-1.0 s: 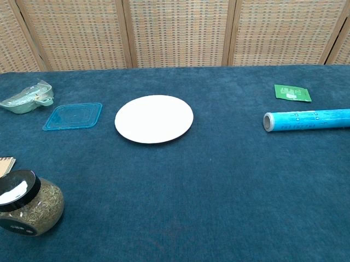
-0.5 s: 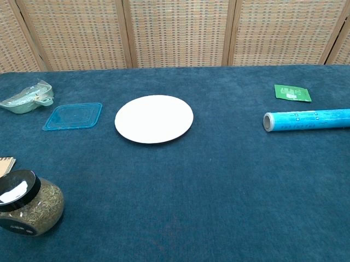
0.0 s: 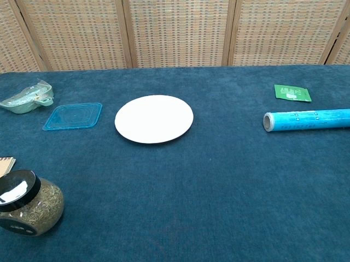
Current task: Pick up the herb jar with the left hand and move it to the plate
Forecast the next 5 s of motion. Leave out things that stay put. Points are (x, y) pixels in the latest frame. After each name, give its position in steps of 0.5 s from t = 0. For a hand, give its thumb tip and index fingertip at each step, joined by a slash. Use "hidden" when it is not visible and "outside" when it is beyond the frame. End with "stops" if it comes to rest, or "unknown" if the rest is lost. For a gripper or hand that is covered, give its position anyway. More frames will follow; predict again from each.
glass herb jar with black lid: (28, 204) (28, 204) (28, 204) (28, 204) (28, 204) (32, 199) (29, 181) (41, 140) (92, 136) (122, 139) (132, 145)
left robot hand: outside outside (0, 216)/(15, 140) (2, 226)/(48, 151) (8, 228)/(57, 153) (26, 217)/(57, 178) (22, 194)/(49, 160) (37, 149)/(60, 121) (89, 144)/(109, 119) (121, 147)/(138, 123) (133, 151)/(149, 128)

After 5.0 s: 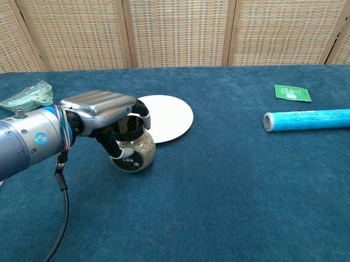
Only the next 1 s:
left robot hand: (133, 151)/(149, 128) (133, 144)/(156, 96) (110, 108)/(133, 46)

